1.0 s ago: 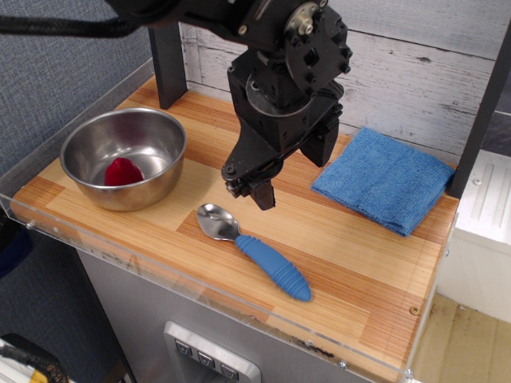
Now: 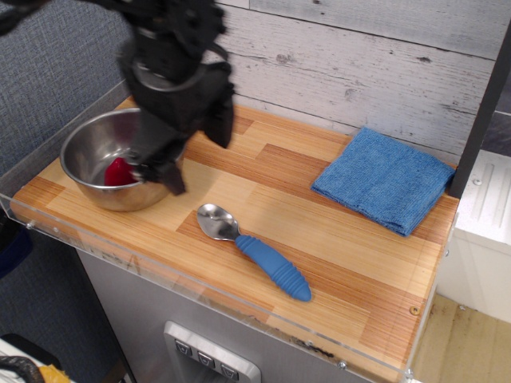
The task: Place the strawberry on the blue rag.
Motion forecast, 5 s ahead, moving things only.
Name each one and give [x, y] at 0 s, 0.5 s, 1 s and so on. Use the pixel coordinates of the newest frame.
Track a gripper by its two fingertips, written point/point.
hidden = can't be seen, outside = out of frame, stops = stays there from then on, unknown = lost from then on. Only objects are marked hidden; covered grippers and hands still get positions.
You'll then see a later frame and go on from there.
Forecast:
red strawberry: [124, 176] [124, 176] [124, 176] [124, 176] [124, 177] [125, 178] [126, 176] [132, 152] [161, 113] [236, 97] [339, 120]
black robot gripper: [179, 192]/[224, 146] [145, 164]/[181, 118] [117, 147]/[145, 104] [113, 168]/[142, 127] [109, 192]/[139, 153] [110, 198]/[141, 165] [111, 196]/[134, 165] [118, 172]/[140, 139] [147, 134]/[168, 101] [221, 119]/[246, 87] [323, 140]/[352, 107]

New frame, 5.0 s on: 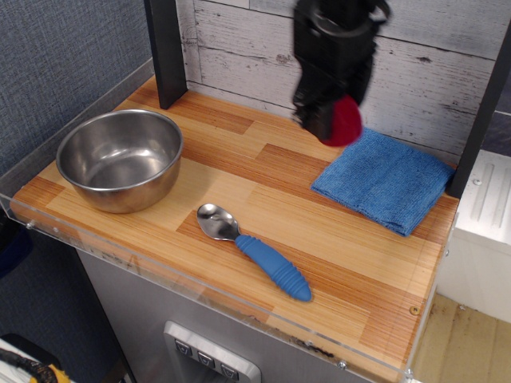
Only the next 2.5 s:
red strawberry: [339, 120] [365, 147] [390, 173] stops
black robot gripper: [323, 140]/[352, 107] [349, 163]/[379, 133] [375, 186]/[406, 160] [359, 169]/[397, 135] [344, 143]/[384, 105] [338, 128]/[379, 86]

